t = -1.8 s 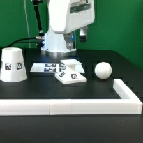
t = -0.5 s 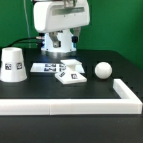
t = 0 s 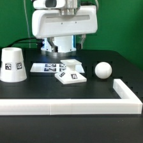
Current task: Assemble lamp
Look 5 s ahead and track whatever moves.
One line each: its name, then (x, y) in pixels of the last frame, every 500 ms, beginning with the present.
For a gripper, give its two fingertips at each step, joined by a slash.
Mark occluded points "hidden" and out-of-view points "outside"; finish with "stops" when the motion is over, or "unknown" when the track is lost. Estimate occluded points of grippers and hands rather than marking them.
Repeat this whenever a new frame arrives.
white square lamp base: (71, 73) (71, 73) (71, 73) (71, 73) (71, 73) (70, 73) (71, 75) (74, 81) (75, 82) (91, 86) (106, 92)
gripper: (57, 52)/(77, 49) (56, 59)/(75, 56) (58, 60)/(78, 58) (62, 63)/(81, 61) (61, 67)/(80, 65) (64, 67)/(78, 65) (63, 67)/(77, 65) (67, 74)/(83, 71) (67, 75)/(84, 72) (82, 78)/(100, 76) (98, 83)/(117, 81)

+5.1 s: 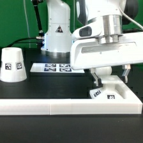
gripper: (101, 84)/(120, 82) (103, 86)/(123, 84) (100, 84)/(126, 81) (99, 63)/(122, 61) (99, 64)/(121, 62) (92, 67)/(113, 65) (89, 65)/(111, 64) (89, 61)/(110, 64) (93, 63)/(114, 66) (92, 67)/(113, 69) (93, 69)/(112, 71)

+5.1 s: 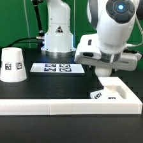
white lamp bulb: (103, 70) (102, 70) (102, 70) (98, 59) (97, 58) (96, 58) (94, 57) (104, 51) (112, 46) (114, 48) (113, 52)
gripper: (93, 69)/(112, 72) (94, 71)/(111, 73) (94, 71)/(110, 72) (89, 61)/(107, 60) (89, 64)/(108, 62) (89, 57)/(109, 55) (84, 55)/(105, 54) (80, 50)/(100, 52) (104, 41)/(125, 41) (102, 43)/(122, 43) (103, 46)/(123, 47)

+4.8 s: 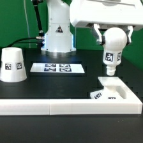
white lamp bulb: (114, 49) (113, 55) (112, 62) (111, 62) stops
gripper: (104, 44)/(124, 45) (103, 50)/(123, 51) (103, 57)/(122, 57) (101, 57)/(120, 58) (99, 58)/(122, 59) (97, 50)/(120, 51) (99, 48)/(123, 49) (100, 54)/(123, 52) (100, 58)/(123, 54) (102, 59)/(121, 56) (101, 58)/(122, 56)

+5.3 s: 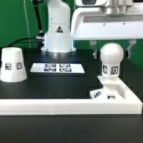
gripper: (100, 58)/(124, 57) (100, 56)/(122, 59) (102, 56)/(121, 59) (100, 57)/(127, 59) (98, 60)/(127, 59) (101, 60)/(125, 58) (108, 61)/(120, 57) (114, 61)/(117, 57) (114, 60)/(115, 58) (111, 60)/(120, 58) (105, 58)/(124, 58)

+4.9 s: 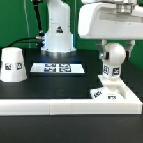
gripper: (106, 59)/(124, 58) (100, 58)/(123, 58) (99, 58)/(123, 60) (102, 58)/(122, 62) (103, 58)/(119, 63) (101, 59)/(126, 62) (98, 61)/(126, 61) (100, 62)/(126, 61) (112, 63)/(124, 60) (115, 62)/(118, 59) (115, 63)/(113, 60)

